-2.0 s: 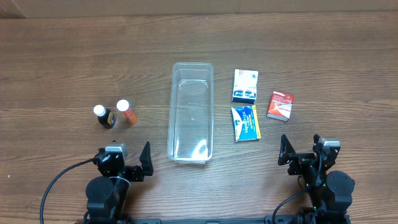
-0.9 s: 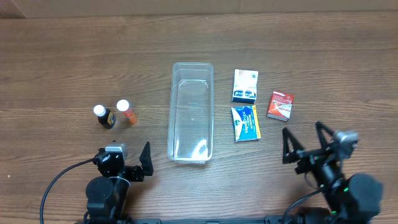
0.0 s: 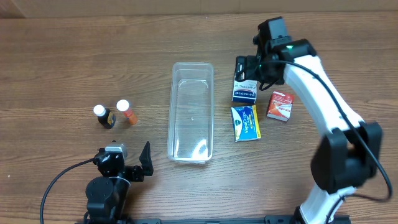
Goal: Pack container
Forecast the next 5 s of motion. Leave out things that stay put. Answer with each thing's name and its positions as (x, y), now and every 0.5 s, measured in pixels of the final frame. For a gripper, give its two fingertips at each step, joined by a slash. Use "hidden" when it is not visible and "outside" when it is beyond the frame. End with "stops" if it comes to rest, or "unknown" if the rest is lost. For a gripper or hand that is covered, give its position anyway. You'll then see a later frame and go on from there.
white and navy bandage box: (245, 86) (245, 86) (244, 85) (207, 81) (189, 90) (185, 98) stops
robot's right gripper: (237, 75)/(265, 77) (231, 83)/(258, 85) (240, 82)/(262, 83) (184, 92)/(207, 91) (172, 90)/(194, 94) (177, 94)/(201, 95) (182, 96)/(192, 96) (189, 102)/(189, 102) (185, 116)/(185, 116) (186, 95)/(197, 94) (236, 107)/(266, 107)

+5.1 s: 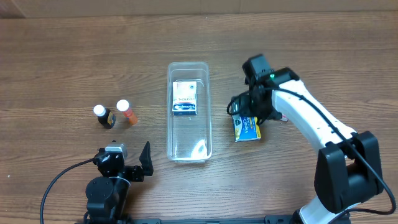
blue and yellow VapoDrops box: (246, 123) (247, 123) (238, 96) (215, 112) (192, 128) (182, 134) stops
red medicine box: (280, 106) hidden (280, 106) (280, 106) (280, 106) hidden (280, 106) (280, 105) (244, 101) (187, 96) (182, 93)
robot's right gripper: (236, 117)/(265, 116) (235, 127)/(258, 126) (224, 99)/(246, 97) (179, 123)/(199, 122) (172, 131)/(197, 132) (201, 84)/(233, 87) (268, 91)/(295, 101) (273, 103)/(290, 109) (227, 80)/(249, 81) (179, 98)/(199, 97) (167, 86)/(194, 85)

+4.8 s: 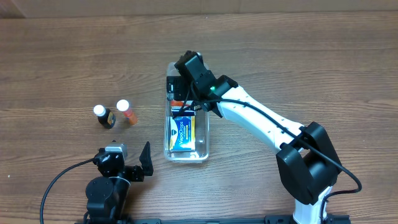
dark bottle with white cap: (105, 117) (105, 117) (105, 117) (105, 117) (105, 117) (105, 117) (105, 117) (96, 101) (81, 75) (133, 79) (202, 89)
robot's left gripper: (117, 143)/(148, 144) (117, 143)/(148, 144) (117, 143)/(148, 144) (84, 136)/(120, 128) (63, 98)/(103, 87) (72, 116)/(98, 101) (94, 112)/(110, 106) (100, 112)/(106, 110) (71, 82)/(80, 79) (150, 57)/(159, 54) (195, 86)/(202, 83)
robot's right gripper: (168, 87)/(193, 86) (204, 53)/(236, 56) (311, 48)/(338, 68) stops

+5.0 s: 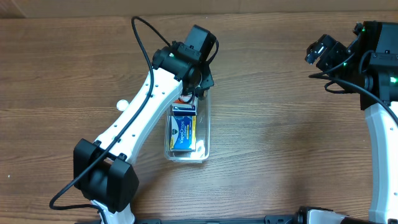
orange tube with white cap: (127, 112) (127, 112) (127, 112) (127, 112) (127, 112) (128, 112) (128, 110) (180, 76) hidden (203, 114) (204, 116)
robot's left gripper: (195, 86)/(202, 83) (196, 86)/(203, 84) (195, 88)/(218, 80) (119, 87)/(150, 75) (106, 108)/(138, 99) (117, 110)/(137, 105) (123, 112)/(131, 110) (169, 79)/(178, 80) (191, 107)/(201, 108) (192, 105)/(208, 106) (190, 104)/(210, 105)

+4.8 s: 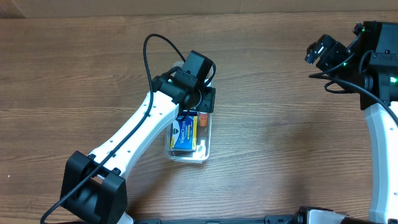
robot's left gripper: (193, 101)/(212, 102) (162, 79)/(189, 79) (130, 82)/(169, 82) (112, 51)/(157, 62) (99, 118)/(138, 123) (112, 137)/(146, 141) (118, 147)/(150, 151) stops
robot's right gripper: (309, 48)/(337, 68) (309, 48)/(337, 68) (309, 48)/(337, 68) (309, 48)/(337, 68) (309, 48)/(337, 68) (309, 48)/(337, 68) (309, 48)/(337, 68) (318, 70)/(351, 83) (292, 135)/(321, 141) stops

